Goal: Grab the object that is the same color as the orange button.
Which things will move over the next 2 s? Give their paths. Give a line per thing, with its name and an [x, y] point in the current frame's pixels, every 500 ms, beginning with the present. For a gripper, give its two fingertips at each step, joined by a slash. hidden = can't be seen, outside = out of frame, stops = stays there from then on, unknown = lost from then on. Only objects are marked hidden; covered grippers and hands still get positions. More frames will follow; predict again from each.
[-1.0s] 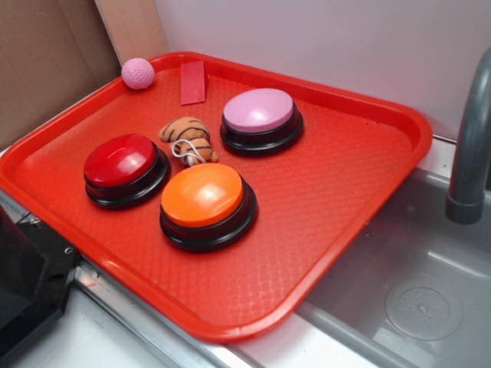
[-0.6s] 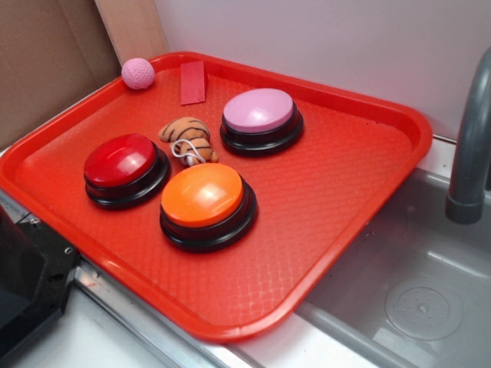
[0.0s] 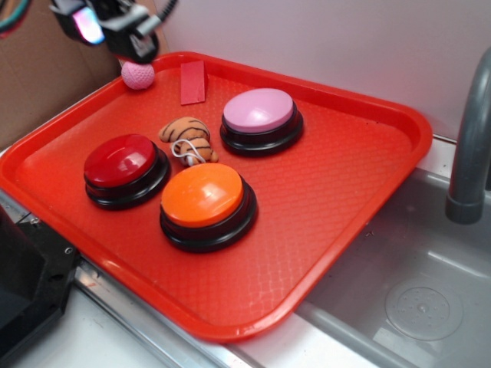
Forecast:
orange striped plush toy: [189, 141] [188, 141] [188, 141] [191, 137] [158, 87]
robot's right gripper: [96, 30]/[139, 42] [153, 98]/[193, 112] [171, 130]/[207, 145] [185, 134]/[210, 142] [156, 86]/[177, 92]

